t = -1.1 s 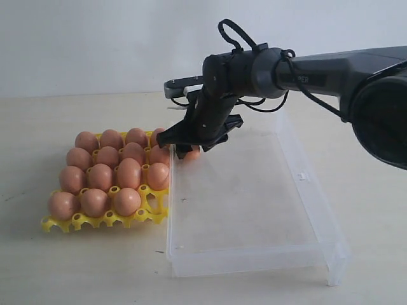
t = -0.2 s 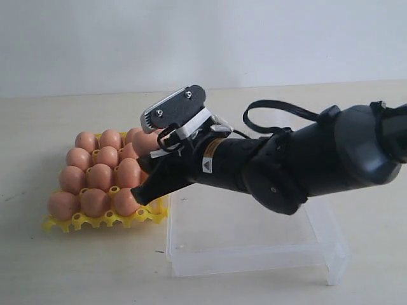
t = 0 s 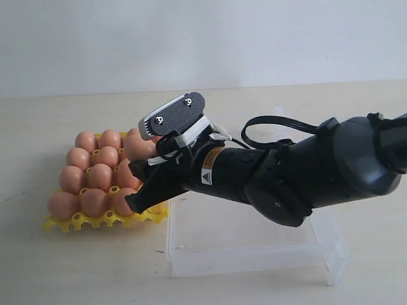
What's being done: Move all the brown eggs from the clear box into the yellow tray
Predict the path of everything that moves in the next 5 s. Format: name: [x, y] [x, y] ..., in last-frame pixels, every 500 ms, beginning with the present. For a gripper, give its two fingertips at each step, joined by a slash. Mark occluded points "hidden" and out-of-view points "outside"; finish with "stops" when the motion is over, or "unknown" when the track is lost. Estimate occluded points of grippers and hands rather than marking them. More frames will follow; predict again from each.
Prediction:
brown egg: [140, 147] [142, 164] [143, 175] hidden [156, 200] stops
robot's right gripper: [133, 169]/[157, 152] [136, 189]/[159, 172] [137, 194]/[160, 177] [132, 191]/[161, 170] [199, 96]/[199, 95] [352, 66]/[352, 66] outside outside outside outside outside

